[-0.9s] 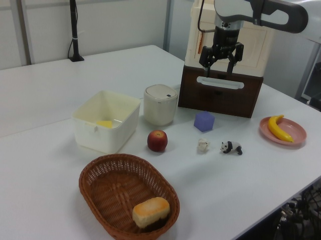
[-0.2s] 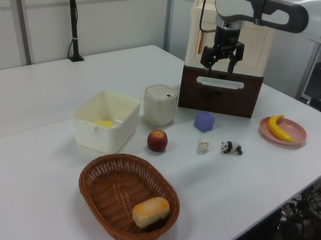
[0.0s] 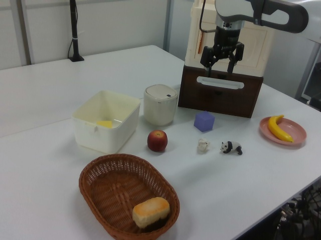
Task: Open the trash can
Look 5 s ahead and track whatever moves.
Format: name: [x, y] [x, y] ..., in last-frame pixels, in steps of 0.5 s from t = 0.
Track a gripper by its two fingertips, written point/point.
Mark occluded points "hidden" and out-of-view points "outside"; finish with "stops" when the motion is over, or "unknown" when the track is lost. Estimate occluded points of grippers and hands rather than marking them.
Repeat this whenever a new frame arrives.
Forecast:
gripper: [229, 73]/[208, 76] [212, 78]/[211, 78] [200, 68]/[200, 68] [187, 76]/[187, 76] [180, 80]/[179, 80] [173, 87]/[172, 87] [172, 90]/[172, 90] [169, 93]/[169, 93] stops

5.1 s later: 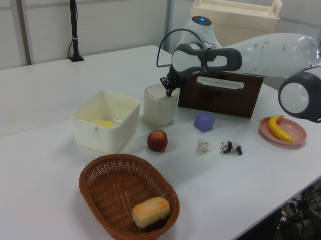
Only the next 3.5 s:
cream trash can lid: [160, 91] [160, 91] [159, 84] [156, 78] stops
gripper: [169, 94]/[168, 94] [168, 95]/[168, 95] [170, 85]/[169, 85] [178, 64]/[178, 64] [203, 86]/[190, 89] [226, 73]/[206, 76] stops

